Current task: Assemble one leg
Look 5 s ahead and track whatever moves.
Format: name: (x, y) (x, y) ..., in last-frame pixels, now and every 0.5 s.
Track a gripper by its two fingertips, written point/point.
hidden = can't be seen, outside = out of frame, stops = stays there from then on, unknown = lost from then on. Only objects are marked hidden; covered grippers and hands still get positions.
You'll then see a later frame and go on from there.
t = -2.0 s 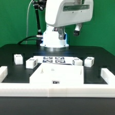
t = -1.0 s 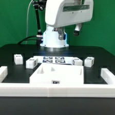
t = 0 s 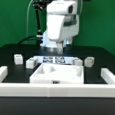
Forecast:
white square tabletop: (59, 75) (59, 75) (59, 75) (59, 75) (58, 75) (55, 75) (55, 75) (64, 76) (65, 77) (83, 77) (85, 77)
gripper: (61, 54)/(67, 50) (63, 60)/(68, 56) (64, 67)/(67, 62) (62, 74)/(66, 68) (63, 72)/(65, 70) (64, 71)/(64, 70) (64, 71)/(64, 70) (67, 71)/(67, 71) (67, 71)/(67, 71) (79, 72)/(79, 71) (82, 72)/(81, 71)

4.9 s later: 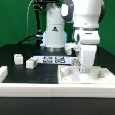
gripper: (82, 72)/(81, 71) (83, 74)/(80, 69) (83, 75)/(80, 69) (83, 61)/(81, 57) (81, 59)/(82, 56) (74, 57)/(84, 55) (73, 57)/(87, 55) (69, 56)/(86, 56) (79, 56)/(95, 56) (80, 56)/(95, 56) (77, 56)/(92, 56)

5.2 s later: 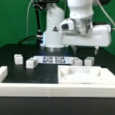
white table leg with tags: (89, 62) (89, 62) (89, 62) (89, 62) (89, 62) (90, 62) (90, 62) (91, 55) (92, 48) (91, 47) (92, 47)
gripper: (79, 54)/(94, 55) (79, 52)/(94, 53) (81, 55)/(96, 56) (83, 57)/(98, 59) (84, 60)/(98, 62) (87, 61)/(94, 62) (88, 61)/(94, 62) (89, 50)/(96, 51) (90, 45)/(97, 46) (87, 48)/(95, 48) (89, 47)/(97, 46)

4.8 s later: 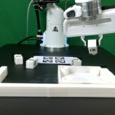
white table leg with tags: (93, 47) (92, 48) (93, 48) (96, 49) (99, 51) (102, 55) (105, 61) (106, 68) (106, 68) stops
gripper: (89, 46)/(97, 45) (88, 47)/(96, 46) (89, 46)/(97, 45) (91, 46)/(99, 46) (94, 48)/(103, 47) (96, 51)/(106, 50) (100, 60)/(109, 60) (100, 64)/(110, 63) (100, 67)/(109, 66) (94, 68)/(114, 66) (94, 67)/outside

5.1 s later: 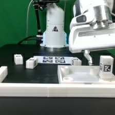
gripper: (95, 65)/outside (95, 66)/outside (93, 66)/(114, 63) (97, 66)/outside (101, 66)/(111, 65) (101, 66)/(111, 66) (105, 64)/(113, 67) (102, 64)/(114, 68) (96, 65)/outside (95, 66)/outside (96, 66)/outside

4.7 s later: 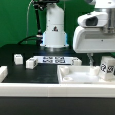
white table leg with tags: (107, 69) (105, 69) (103, 69) (104, 69) (106, 69) stops
gripper: (95, 66)/outside (94, 66)/(114, 64) (100, 66)/(109, 65) (100, 66)/(110, 66) (101, 65)/(111, 67) (101, 65)/(113, 68) (96, 65)/outside (96, 66)/outside (98, 67)/outside (98, 67)/outside (102, 66)/(111, 65)

